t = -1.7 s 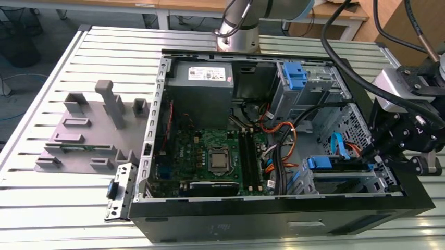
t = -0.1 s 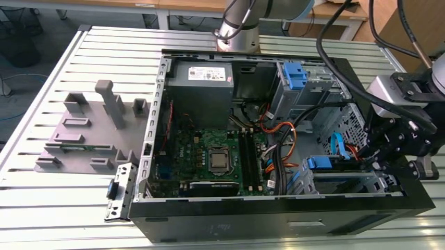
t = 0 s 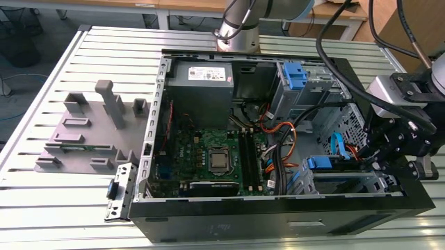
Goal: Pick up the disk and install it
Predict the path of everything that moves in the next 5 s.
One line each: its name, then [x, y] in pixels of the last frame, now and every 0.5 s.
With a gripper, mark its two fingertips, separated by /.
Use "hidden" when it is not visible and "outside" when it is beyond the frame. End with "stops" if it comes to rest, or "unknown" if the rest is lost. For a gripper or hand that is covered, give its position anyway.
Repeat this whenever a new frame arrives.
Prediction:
black robot gripper: [358, 155]/[363, 166] [358, 155]/[363, 166] [358, 156]/[362, 165] [357, 159]/[360, 165] [357, 158]/[360, 163] [357, 157]/[360, 162] [357, 155]/[360, 160] [355, 155]/[358, 159] stops

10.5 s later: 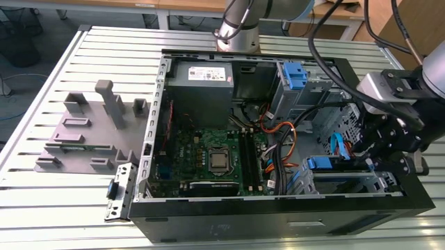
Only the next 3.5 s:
black robot gripper: [352, 149]/[357, 161] [355, 146]/[360, 158] [360, 142]/[364, 154] [363, 138]/[368, 151] stops

